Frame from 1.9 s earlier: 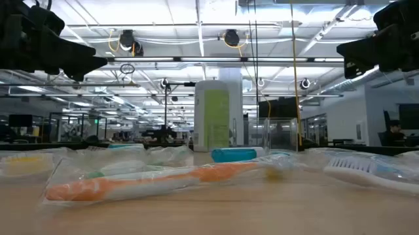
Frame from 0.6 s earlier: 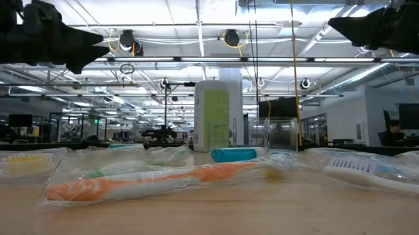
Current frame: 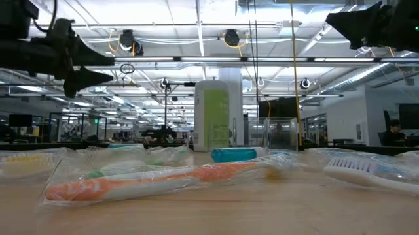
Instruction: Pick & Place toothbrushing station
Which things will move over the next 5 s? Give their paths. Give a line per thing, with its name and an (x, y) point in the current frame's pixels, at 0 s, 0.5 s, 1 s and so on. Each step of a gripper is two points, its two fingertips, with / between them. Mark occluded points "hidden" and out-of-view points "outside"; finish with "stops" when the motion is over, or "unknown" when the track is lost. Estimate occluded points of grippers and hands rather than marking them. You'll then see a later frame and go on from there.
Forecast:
wrapped white toothbrush: (110, 151) (110, 151) (110, 151) (110, 151) (110, 151) (115, 144) (141, 108) (166, 72) (190, 46) (206, 60) (225, 76)
robot's left gripper: (115, 79)/(116, 64) (122, 110)/(130, 101) (122, 138)/(134, 131) (122, 152)/(135, 146) (122, 157)/(129, 155) (123, 157)/(126, 156) (137, 145)/(138, 145) (187, 62)/(187, 62) (200, 37)/(201, 36) (212, 43)/(213, 43) (239, 60)/(240, 60)
robot's right gripper: (325, 32)/(323, 33) (303, 39)/(302, 43) (290, 57)/(292, 61) stops

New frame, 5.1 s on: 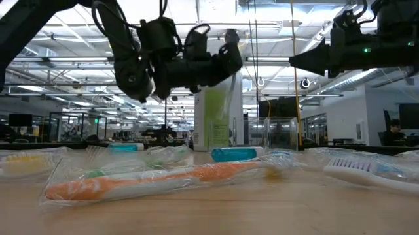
wrapped white toothbrush: (228, 80) (228, 108) (227, 116) (228, 121) stops
small blue mouthwash bottle: (126, 148) (126, 148) (126, 148) (126, 148) (126, 148) (126, 148) (126, 148) (126, 148) (126, 148) (139, 124) (155, 95)
robot's left gripper: (239, 69)/(239, 68) (241, 88)/(242, 88) (234, 95)/(241, 95) (212, 75)/(225, 75) (162, 82)/(172, 81) (142, 125)/(150, 126) (138, 144)/(146, 146) (138, 148)/(145, 150) (139, 151)/(144, 153) (140, 147)/(144, 148) (170, 90)/(174, 88)

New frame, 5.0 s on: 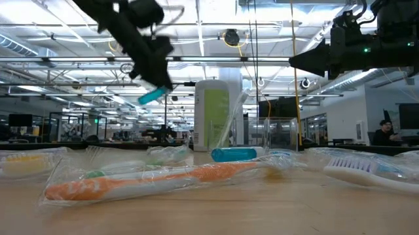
small blue mouthwash bottle: (155, 95) (189, 46) (187, 5) (185, 0) (185, 0) (189, 1) (189, 1) (189, 5) (190, 28) (204, 47) (221, 67)
robot's left gripper: (170, 90)/(174, 88) (203, 34)/(205, 29) outside outside outside outside outside outside outside (207, 14)/(205, 3) (178, 12)/(177, 1)
robot's right gripper: (290, 60)/(291, 64) (286, 37)/(284, 47) (237, 4)/(230, 20) outside outside outside outside outside/(188, 2) (192, 27)/(190, 34) (198, 43)/(197, 49) (238, 79)/(241, 81)

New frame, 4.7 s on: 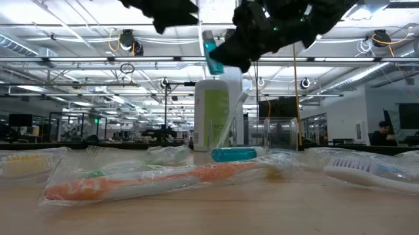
small blue mouthwash bottle: (212, 53) (228, 76) (243, 100) (242, 106) (239, 110) (239, 119) (240, 129) (242, 130) stops
clear plastic organizer: (253, 135) (253, 135) (253, 135) (252, 135) (249, 135) (247, 135) (244, 135) stops
robot's left gripper: (198, 19)/(197, 7) (171, 8)/outside (166, 35)/(167, 27) (156, 43)/(158, 35) stops
robot's right gripper: (214, 56)/(214, 61) (246, 92)/(248, 94) (245, 107)/(249, 109) (245, 108)/(249, 110) (240, 110)/(244, 111) (236, 120)/(240, 121) (234, 120)/(241, 122) (234, 114)/(241, 115) (251, 90)/(255, 94) (306, 126)/(312, 128) (311, 143)/(319, 146)

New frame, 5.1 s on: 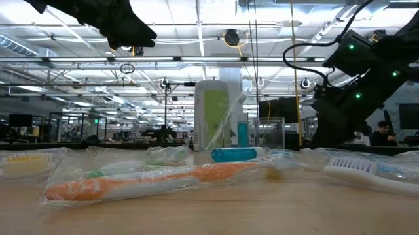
wrapped blue and white toothbrush: (350, 155) (352, 155) (354, 153) (308, 90) (280, 79) (258, 74) (258, 93) (261, 109) (263, 119) stops
robot's left gripper: (156, 44)/(157, 37) (156, 44)/(157, 37) (156, 45)/(157, 37) (156, 45)/(157, 37) (156, 44)/(157, 37) (156, 44)/(157, 37) (150, 46)/(150, 40) (141, 63)/(138, 56) (141, 62)/(138, 55) (141, 62)/(139, 54) (147, 79)/(149, 70)
robot's right gripper: (313, 146)/(321, 148) (322, 156)/(327, 156) (319, 149)/(319, 149) (282, 77)/(282, 78) (258, 31)/(258, 31) (237, 56)/(237, 56) (241, 74)/(241, 74) (245, 93)/(246, 93) (242, 92)/(250, 94) (251, 74)/(260, 75) (269, 67)/(276, 70)

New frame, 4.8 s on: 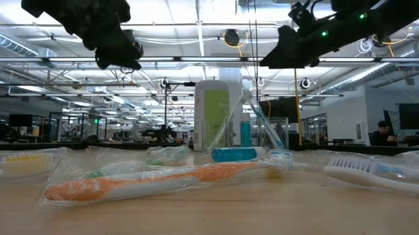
wrapped black and white toothbrush: (159, 152) (159, 152) (159, 152) (159, 152) (159, 152) (158, 151) (167, 105) (198, 57) (225, 70) (223, 96) (219, 119)
robot's left gripper: (141, 68)/(140, 58) (164, 104)/(171, 99) (169, 142)/(179, 140) (172, 146)/(182, 144) (175, 157)/(183, 156) (177, 148)/(178, 148) (189, 89)/(189, 89) (205, 42)/(206, 42) (230, 51)/(230, 51) (231, 87)/(231, 87) (226, 104)/(227, 104)

